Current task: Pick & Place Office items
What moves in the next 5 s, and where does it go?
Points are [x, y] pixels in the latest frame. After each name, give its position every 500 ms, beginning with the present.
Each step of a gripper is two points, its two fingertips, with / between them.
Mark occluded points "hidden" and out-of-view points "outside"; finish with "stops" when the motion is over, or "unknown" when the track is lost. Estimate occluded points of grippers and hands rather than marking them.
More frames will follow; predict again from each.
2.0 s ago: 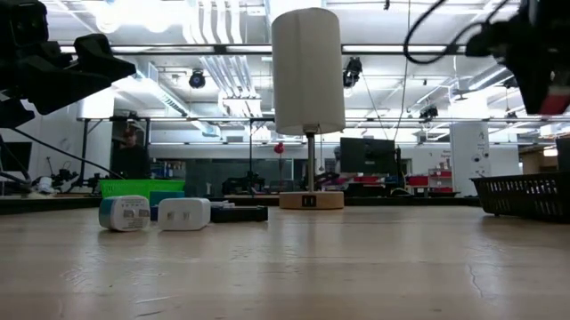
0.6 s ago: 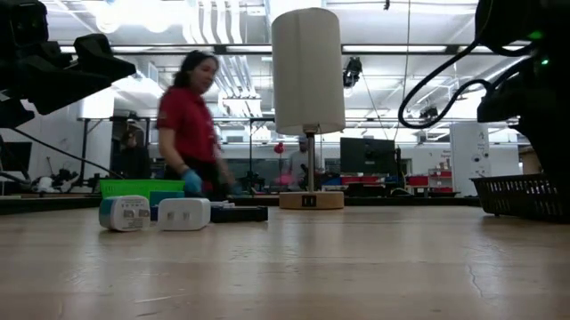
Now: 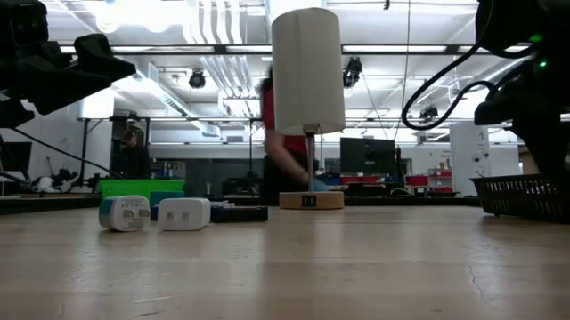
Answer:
robot's right gripper: [556, 182]/outside [531, 149]/outside [435, 79]/[459, 85] [363, 65]/[381, 68] [335, 83]/[356, 88] [321, 86]/[340, 87] [298, 93]/[310, 96] [312, 103]/[325, 103] stops

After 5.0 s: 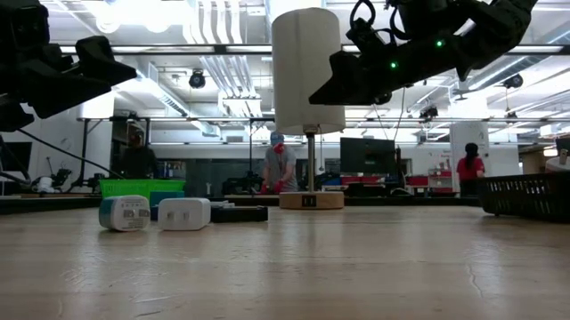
teal and white plug adapter: [124, 213] [124, 213] [124, 213] [124, 213] [124, 213] [124, 213] [124, 213] [139, 213] [145, 212] [157, 198] [187, 163]
white wall charger: [183, 214] [183, 214] [183, 214] [183, 214] [183, 214] [183, 214] [183, 214] [192, 214] stops
robot's left gripper: [137, 75]/[111, 88] [137, 75]/[111, 87] [149, 72]/[125, 75] [150, 109]/[114, 106] [157, 138]/[121, 134] [148, 177]/[101, 176] [145, 213]/[97, 213] [147, 225]/[114, 226] [147, 224]/[121, 225] [148, 220]/[124, 220] [168, 175]/[147, 174]

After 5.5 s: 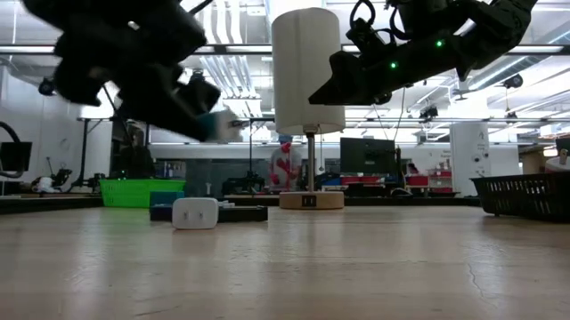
teal and white plug adapter: [216, 127] [257, 151] [297, 174] [329, 194] [330, 199] [332, 203] [333, 206] stops
robot's left gripper: [223, 138]/[208, 135] [283, 148]/[278, 145] [321, 182]/[322, 181] [322, 208]/[326, 207] [324, 210]/[329, 209] [323, 211]/[329, 210] [320, 213]/[326, 211] [316, 167]/[319, 159] [264, 110]/[257, 98] [224, 78]/[216, 63] [219, 68]/[209, 52]

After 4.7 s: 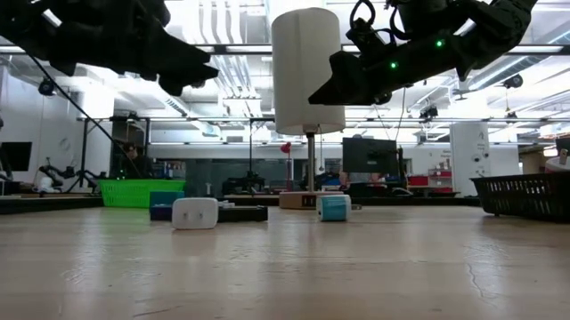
teal and white plug adapter: [334, 208] [334, 208] [334, 208] [334, 208] [334, 208] [334, 208] [334, 208] [334, 208] [335, 208] [338, 208] [359, 172]
robot's right gripper: [309, 102]/[323, 102] [309, 102]/[323, 102] [309, 100]/[323, 102] [305, 105]/[314, 113] [326, 140]/[331, 145] [334, 184]/[332, 180] [333, 182]/[329, 179] [327, 208]/[324, 200] [324, 218]/[321, 211] [325, 218]/[324, 214] [325, 213]/[324, 210]

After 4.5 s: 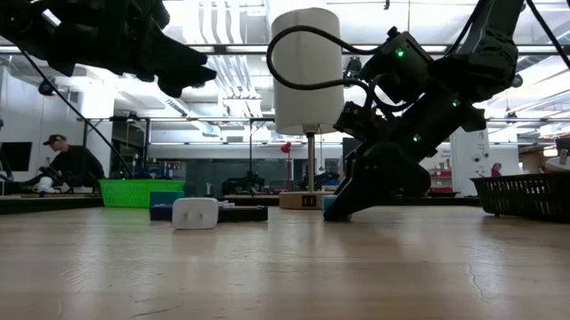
teal and white plug adapter: [338, 208] [359, 172] [381, 136] [436, 121] [509, 143] [528, 164] [528, 171] [529, 177] stops
robot's right gripper: [325, 218]/[324, 214] [325, 213]/[324, 210] [341, 150]/[344, 151] [429, 124]/[440, 128] [505, 162]/[522, 162] [512, 176]/[529, 174] [499, 177]/[526, 176] [475, 154]/[497, 153] [386, 112]/[398, 115] [359, 102]/[362, 109] [343, 113]/[346, 115]

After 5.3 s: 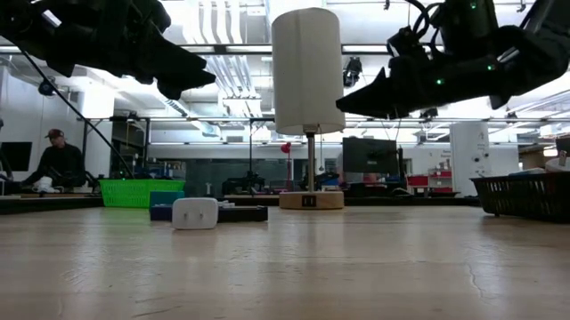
robot's left gripper: [216, 80]/[206, 65] [216, 80]/[206, 65] [216, 80]/[206, 65] [216, 81]/[206, 67] [198, 119]/[197, 97] [151, 104]/[166, 83] [31, 134]/[70, 116] outside/[26, 118] outside/[3, 148] outside outside

